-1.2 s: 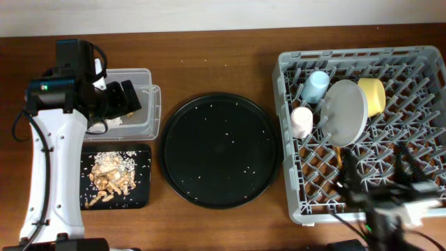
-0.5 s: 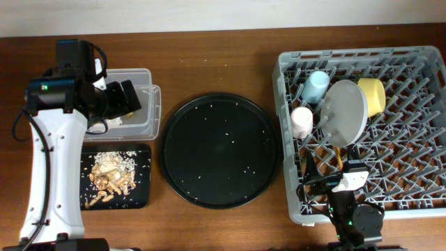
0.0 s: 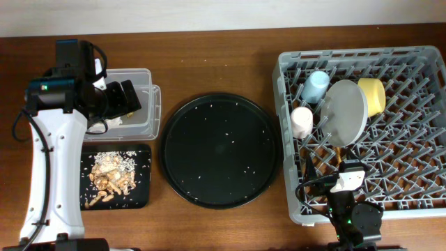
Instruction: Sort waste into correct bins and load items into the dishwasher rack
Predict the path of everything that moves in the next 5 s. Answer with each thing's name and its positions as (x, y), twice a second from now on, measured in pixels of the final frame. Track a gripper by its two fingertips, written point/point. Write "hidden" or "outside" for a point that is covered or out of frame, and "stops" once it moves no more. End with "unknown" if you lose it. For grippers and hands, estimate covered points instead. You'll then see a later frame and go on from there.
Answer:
robot's left gripper: (98, 117)/(135, 102) (98, 117)/(135, 102) (95, 119)/(133, 104) (76, 187)/(121, 170) (93, 163)/(130, 153) (108, 160)/(142, 153) (117, 159)/(154, 159) stops

